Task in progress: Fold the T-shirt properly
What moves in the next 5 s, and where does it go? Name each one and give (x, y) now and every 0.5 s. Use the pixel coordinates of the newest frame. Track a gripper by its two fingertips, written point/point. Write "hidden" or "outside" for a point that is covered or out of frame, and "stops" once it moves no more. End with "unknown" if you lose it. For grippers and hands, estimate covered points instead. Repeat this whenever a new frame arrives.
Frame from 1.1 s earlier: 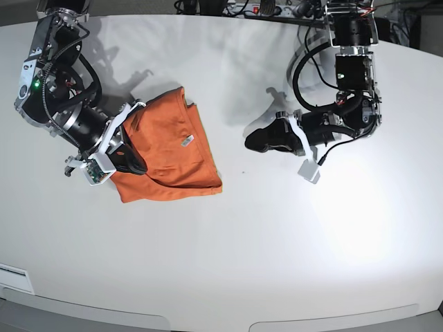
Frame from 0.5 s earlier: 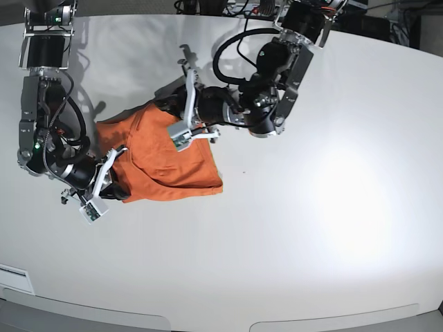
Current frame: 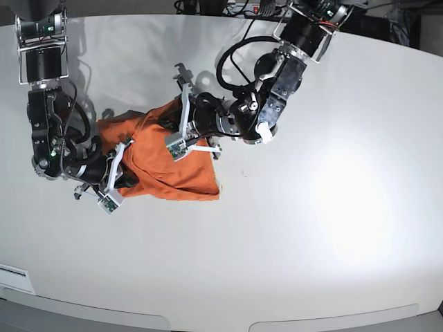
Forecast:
orange T-shirt: (160, 152) (149, 160) (144, 160) (145, 160) (147, 159) stops
robot's left gripper: (167, 128)/(166, 127) (196, 160)/(195, 160) (194, 199)/(194, 199) (196, 206)/(195, 205) (217, 212)/(217, 212) (222, 189)/(222, 189) (227, 172)/(226, 172) (259, 134)/(259, 134) (287, 22)/(287, 21) outside outside
robot's right gripper: (145, 178)/(144, 178) (111, 148)/(111, 148) (119, 109)/(119, 109) (100, 149)/(99, 149) (115, 140)/(114, 140) (119, 99)/(118, 100) (129, 85)/(128, 85) (112, 76)/(111, 77) (90, 31)/(89, 31) outside outside

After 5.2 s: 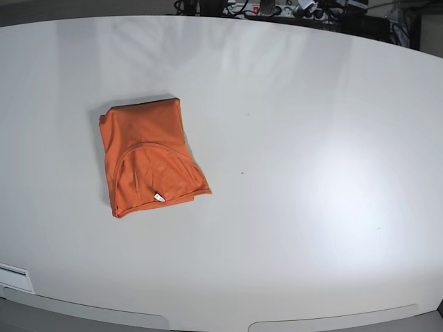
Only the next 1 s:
robot's left gripper: outside (276, 7)/(276, 7) outside
robot's right gripper: outside (164, 4)/(164, 4) outside

